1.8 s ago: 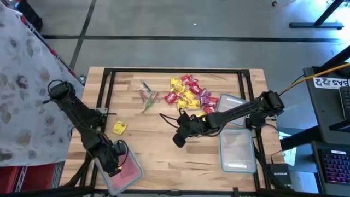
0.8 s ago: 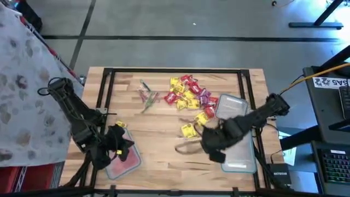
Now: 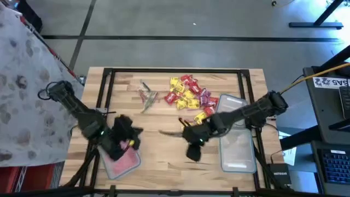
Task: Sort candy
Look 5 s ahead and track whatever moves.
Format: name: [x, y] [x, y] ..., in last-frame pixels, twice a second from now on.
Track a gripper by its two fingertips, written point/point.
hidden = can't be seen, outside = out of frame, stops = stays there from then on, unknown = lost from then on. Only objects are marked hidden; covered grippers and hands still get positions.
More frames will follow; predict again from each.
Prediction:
yellow wrapped candy: hidden [119, 126] [119, 126] [128, 124] [137, 119] [147, 109] [158, 99] [159, 97] [156, 94] [153, 90] [153, 90]
yellow wrapped candy: hidden [188, 131] [188, 131] [188, 131] [187, 130] [187, 129] [187, 128] [182, 116] [177, 106] stops
red wrapped candy: [171, 98] [171, 98] [171, 98] [171, 98] [171, 98] [171, 98] [171, 98] [171, 98] [168, 94] [165, 91] [164, 91]
left gripper: [143, 129]/[141, 132] [133, 124]/[124, 117] [124, 128]/[117, 123] [132, 124]/[127, 121] [139, 118]/[136, 116] [147, 110]/[145, 107] [155, 101]/[155, 98] [154, 102]/[152, 98] [151, 106]/[148, 100] [151, 108]/[148, 102] [151, 110]/[149, 104]
right gripper: [189, 139]/[187, 129] [188, 133]/[186, 124] [190, 130]/[190, 120] [192, 126]/[191, 117] [191, 124]/[190, 117] [189, 126]/[187, 120] [186, 128]/[184, 124] [182, 116]/[180, 113] [178, 103]/[175, 97] [184, 108]/[181, 100] [210, 138]/[207, 131]

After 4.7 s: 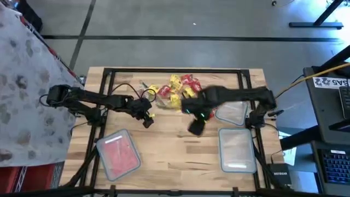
large empty clear container with lid: [238, 150] [238, 150] [215, 150] [176, 140] [174, 140] [173, 142] [173, 140] [174, 137] [172, 135] stops
left gripper: [151, 109]/[148, 103] [151, 111]/[149, 105] [151, 118]/[149, 111] [158, 126]/[155, 118] [167, 131]/[166, 123] [172, 139]/[171, 132] [173, 143]/[173, 136] [173, 142]/[173, 135] [174, 139]/[174, 132] [174, 135]/[175, 128] [176, 136]/[177, 129]
right gripper: [190, 115]/[187, 107] [224, 153]/[220, 147] [208, 144]/[206, 140] [193, 136]/[191, 133] [194, 139]/[192, 135] [195, 138]/[194, 134] [195, 136]/[194, 132] [195, 135]/[194, 131] [195, 134]/[195, 129] [196, 133]/[195, 128] [195, 140]/[196, 135]

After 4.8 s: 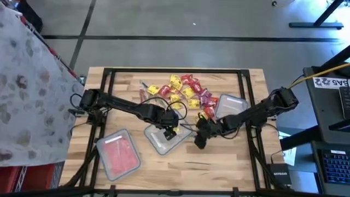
large empty clear container with lid: [168, 132] [173, 138] [174, 140] [174, 140] [174, 141] [173, 141] [170, 136] [169, 136] [170, 136] [170, 138] [171, 140]
left gripper: [174, 133]/[176, 126] [177, 141]/[179, 134] [179, 144]/[181, 136] [182, 144]/[184, 137] [183, 146]/[185, 139] [184, 145]/[186, 138] [180, 139]/[182, 132] [173, 140]/[175, 134] [174, 140]/[176, 133] [176, 140]/[178, 133] [177, 140]/[179, 133]
right gripper: [196, 132]/[196, 127] [195, 152]/[195, 147] [190, 152]/[193, 148] [190, 151]/[194, 147] [194, 163]/[195, 158] [198, 165]/[198, 160] [199, 137]/[202, 132] [195, 129]/[197, 124] [194, 136]/[194, 130] [195, 147]/[195, 142] [196, 159]/[196, 153]

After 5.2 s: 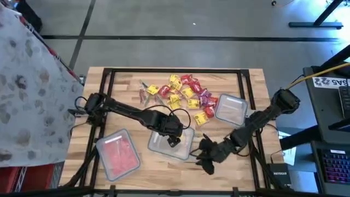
left gripper: [178, 140]/[180, 133] [177, 142]/[179, 135] [179, 140]/[181, 134] [183, 142]/[185, 135] [184, 143]/[186, 137] [184, 146]/[186, 139] [184, 145]/[186, 138] [182, 142]/[185, 135] [173, 139]/[176, 133] [176, 140]/[179, 133] [177, 140]/[179, 133]
right gripper: [196, 164]/[196, 158] [195, 137]/[196, 131] [196, 141]/[196, 135] [199, 153]/[201, 147] [194, 149]/[192, 143] [192, 159]/[191, 152] [194, 154]/[195, 147] [197, 139]/[200, 134] [194, 142]/[195, 136] [197, 144]/[199, 138] [195, 133]/[196, 127]

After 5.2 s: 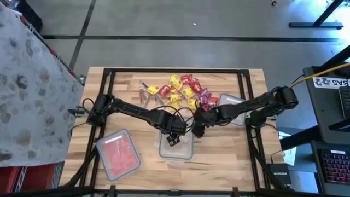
left gripper: [177, 140]/[179, 133] [180, 140]/[183, 133] [183, 145]/[185, 138] [183, 146]/[185, 139] [184, 147]/[186, 140] [185, 147]/[187, 140] [182, 145]/[185, 138] [179, 143]/[181, 137] [183, 144]/[185, 138] [182, 149]/[185, 143] [182, 151]/[184, 145]
right gripper: [194, 127]/[194, 121] [197, 152]/[198, 144] [195, 153]/[198, 145] [193, 153]/[197, 146] [194, 163]/[195, 157] [198, 163]/[197, 155] [197, 145]/[197, 138] [194, 152]/[195, 145] [197, 158]/[197, 151] [198, 149]/[198, 142] [194, 151]/[196, 145]

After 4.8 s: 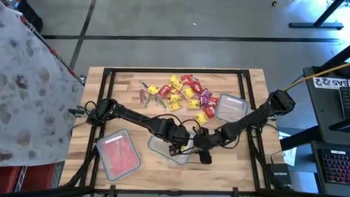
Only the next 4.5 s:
left gripper: [181, 151]/[183, 144] [182, 152]/[184, 145] [183, 154]/[186, 147] [184, 157]/[186, 150] [181, 157]/[183, 150] [175, 160]/[177, 154] [169, 165]/[171, 161] [164, 169]/[166, 165] [166, 164]/[169, 161] [167, 161]/[169, 158]
right gripper: [194, 149]/[195, 143] [194, 153]/[197, 147] [196, 161]/[199, 155] [200, 170]/[200, 163] [200, 150]/[202, 144] [197, 137]/[201, 133] [194, 138]/[197, 135] [190, 139]/[193, 137] stops

